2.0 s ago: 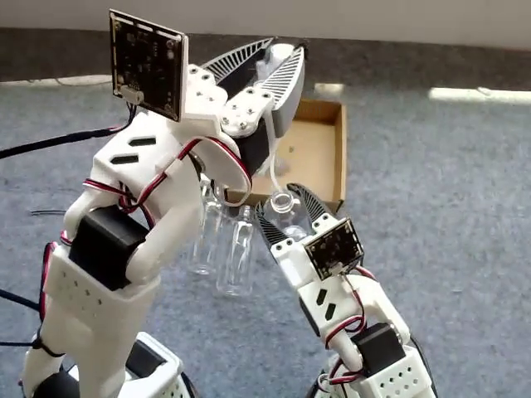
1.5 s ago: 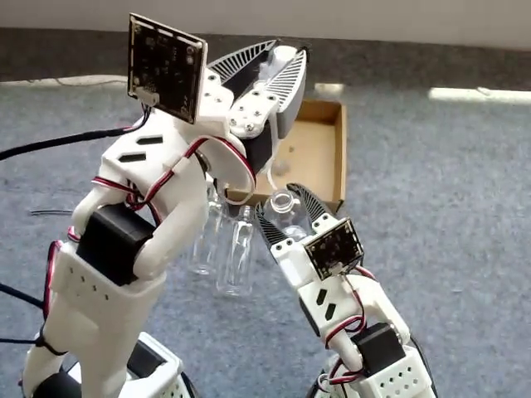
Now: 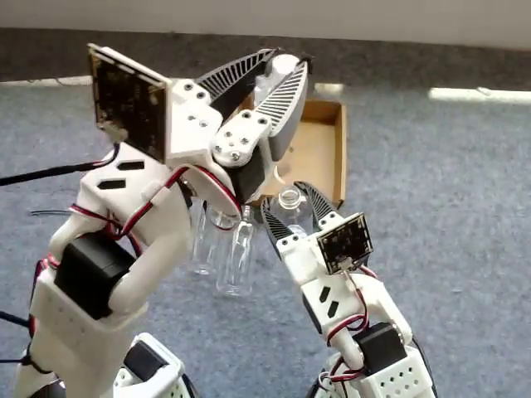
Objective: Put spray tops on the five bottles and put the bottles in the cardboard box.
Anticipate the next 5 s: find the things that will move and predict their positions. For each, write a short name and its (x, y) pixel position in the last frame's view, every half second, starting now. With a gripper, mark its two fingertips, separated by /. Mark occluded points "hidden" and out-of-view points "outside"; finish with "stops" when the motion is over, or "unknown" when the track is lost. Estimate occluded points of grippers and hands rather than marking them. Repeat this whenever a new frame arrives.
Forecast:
white spray top: (275, 101) (281, 142) (286, 177) (289, 191) (289, 194) (289, 197) (296, 194) (308, 154) (290, 119) (252, 101) (255, 114)
clear plastic bottle: (291, 221) (291, 221) (291, 221) (291, 221) (291, 222) (291, 222) (297, 222) (306, 191) (289, 158) (255, 138) (256, 150)
left gripper: (278, 50)/(309, 59) (288, 94)/(314, 102) (291, 131)/(317, 141) (270, 141)/(309, 158) (266, 135)/(302, 151) (260, 143)/(295, 159) (217, 130)/(255, 142) (182, 164)/(224, 171) (137, 211)/(180, 213) (71, 236)/(114, 231) (72, 237)/(114, 232)
right gripper: (265, 200)/(296, 182) (265, 204)/(299, 184) (265, 207)/(301, 185) (265, 208)/(301, 183) (265, 209)/(301, 184) (265, 210)/(301, 185) (272, 202)/(309, 182) (281, 164)/(322, 151) (263, 130)/(303, 119) (228, 110)/(263, 98) (230, 122)/(265, 110)

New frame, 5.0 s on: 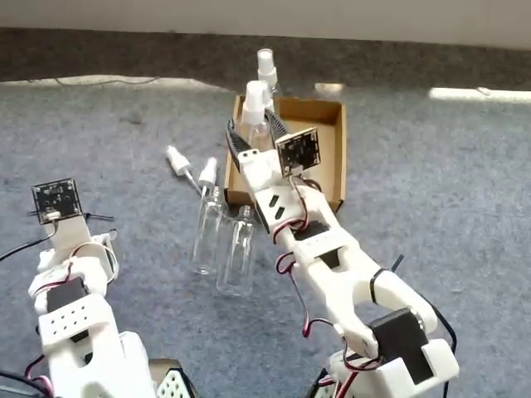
white spray top: (255, 114) (256, 126) (255, 131) (255, 136) (255, 138) (259, 143) (262, 149) stops
clear plastic bottle: (256, 150) (257, 161) (257, 164) (257, 168) (257, 170) (258, 172) stops
right gripper: (230, 122)/(265, 110) (233, 136)/(268, 124) (233, 141)/(267, 130) (233, 146)/(267, 135) (233, 148)/(267, 138) (236, 147)/(271, 135) (237, 141)/(276, 126) (234, 129)/(275, 113) (231, 117)/(275, 100) (224, 159)/(267, 143) (219, 226)/(258, 212)

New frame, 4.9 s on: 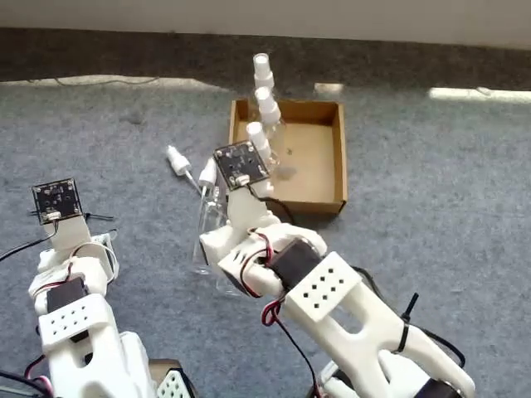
clear plastic bottle: (238, 252) (238, 252) (244, 252) (295, 255) (364, 259) (423, 253) (440, 254) hidden hidden hidden hidden
left gripper: (72, 237)/(114, 232) (72, 237)/(114, 232) (73, 238)/(115, 234) (73, 238)/(115, 233) (72, 238)/(115, 233) (73, 238)/(115, 234) (73, 238)/(115, 234) (73, 238)/(115, 234) (73, 238)/(115, 234) (73, 238)/(115, 234) (81, 228)/(124, 224)
right gripper: (217, 222)/(257, 207) (224, 239)/(262, 230) (233, 250)/(261, 245) (280, 259)/(311, 251) (348, 267)/(380, 259) (408, 259)/(438, 257) (424, 260)/(453, 260) (414, 235)/(443, 235) (415, 229)/(443, 232) (416, 234)/(445, 238) (414, 234)/(442, 240)

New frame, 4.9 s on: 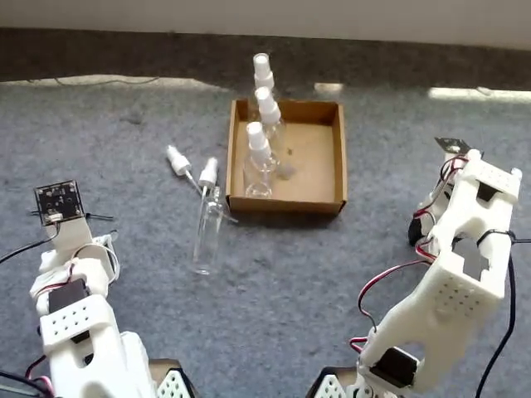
clear plastic bottle: hidden hidden hidden hidden hidden hidden hidden (340, 225) (304, 235) stops
white spray top: (206, 184) (206, 184) (206, 184) (206, 184) (198, 182) (168, 167) (152, 138) (184, 115) (262, 111) (300, 122) (306, 158)
white spray top: (187, 172) (187, 172) (187, 172) (187, 173) (184, 176) (169, 174) (169, 176) (168, 177) hidden (168, 177) (168, 177)
left gripper: (73, 238)/(115, 233) (112, 187)/(158, 186) (163, 147)/(197, 150) (187, 164)/(220, 171) (188, 169)/(215, 175) (163, 141)/(184, 143) (139, 106)/(169, 106) (169, 78)/(205, 80) (255, 72)/(289, 82) (296, 85)/(328, 97) (304, 126)/(333, 139)
right gripper: (413, 237)/(441, 244) (417, 222)/(446, 226) (390, 234)/(423, 227) (387, 240)/(420, 231) (387, 240)/(420, 231) (382, 238)/(415, 229) (357, 225)/(393, 215) (317, 219)/(355, 207) (279, 223)/(317, 207) (278, 225)/(316, 209) (278, 228)/(316, 211)

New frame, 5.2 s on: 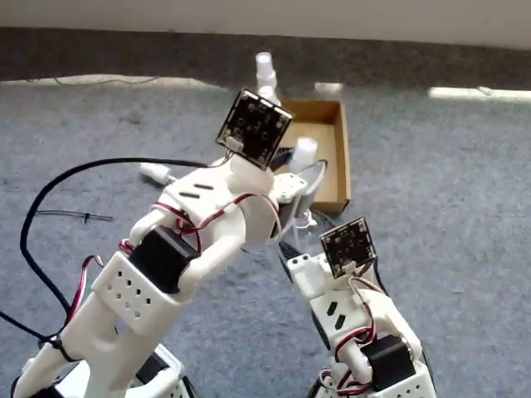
clear plastic bottle: (303, 239) (307, 239) (307, 239) (312, 234) (340, 198) (341, 121) (333, 107) (328, 101) (326, 105) stops
white spray top: (300, 178) (303, 208) (303, 209) (311, 207) (344, 166) (348, 86) (344, 74) (340, 70) (335, 76) (332, 77) (330, 77)
left gripper: (298, 149)/(325, 163) (287, 142)/(329, 167) (265, 147)/(304, 167) (260, 149)/(300, 172) (178, 142)/(223, 157) (129, 187)/(174, 188) (127, 195)/(171, 197) (126, 201)/(170, 201) stops
right gripper: (279, 230)/(316, 211) (280, 226)/(319, 207) (280, 223)/(319, 206) (286, 220)/(326, 203) (315, 175)/(359, 167) (318, 100)/(362, 96) (315, 88)/(354, 88) (313, 82)/(348, 85) (311, 85)/(346, 87) stops

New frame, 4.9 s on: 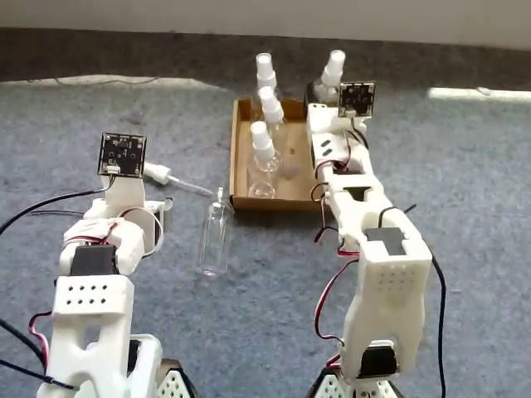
left gripper: (126, 201)/(170, 201) (126, 201)/(170, 201) (126, 201)/(170, 201) (126, 201)/(170, 201) (126, 201)/(170, 201) (126, 201)/(170, 201) (126, 201)/(170, 201) (126, 201)/(170, 201) (100, 195)/(145, 193) (51, 201)/(96, 194) (23, 208)/(67, 198)
right gripper: (309, 85)/(344, 87) (307, 85)/(342, 86) (305, 85)/(340, 85) (306, 85)/(341, 85) (307, 85)/(347, 84) (308, 85)/(352, 84) (308, 85)/(352, 84) (318, 21)/(367, 17) (296, 70)/(347, 64) (236, 167)/(277, 155) (193, 232)/(227, 214)

